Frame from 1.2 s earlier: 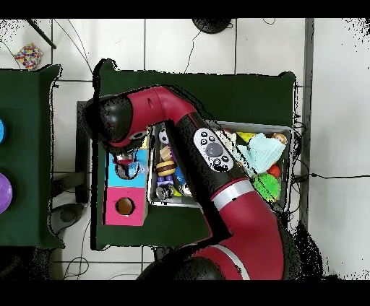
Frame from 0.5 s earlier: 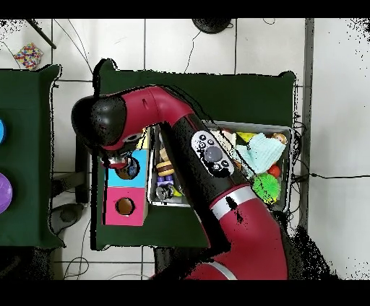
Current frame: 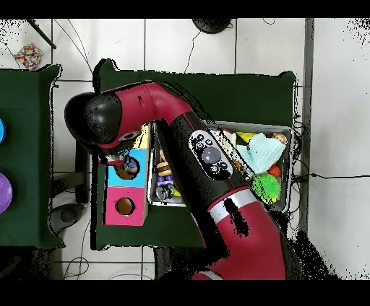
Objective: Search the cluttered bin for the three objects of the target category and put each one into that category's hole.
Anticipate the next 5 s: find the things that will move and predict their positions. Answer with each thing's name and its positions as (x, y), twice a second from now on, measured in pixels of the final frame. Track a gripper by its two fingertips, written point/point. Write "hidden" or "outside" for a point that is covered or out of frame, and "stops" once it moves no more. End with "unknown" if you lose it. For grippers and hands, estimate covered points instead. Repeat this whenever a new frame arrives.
gripper: (120, 163)/(119, 150) (129, 136)/(128, 123) (139, 103)/(139, 89) (157, 82)/(159, 69) (176, 80)/(179, 68) (181, 83)/(183, 70) (181, 79)/(182, 66) (193, 75)/(194, 62) (203, 70)/(205, 57) (210, 73)/(212, 60) (215, 87)/(218, 76)

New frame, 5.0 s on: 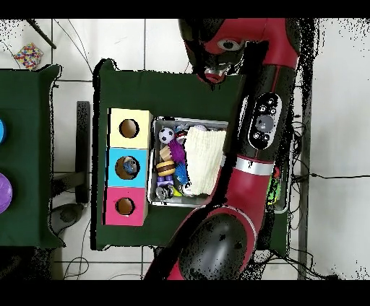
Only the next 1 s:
gripper: (215, 86)/(218, 74) (218, 88)/(220, 76) (238, 88)/(239, 76)

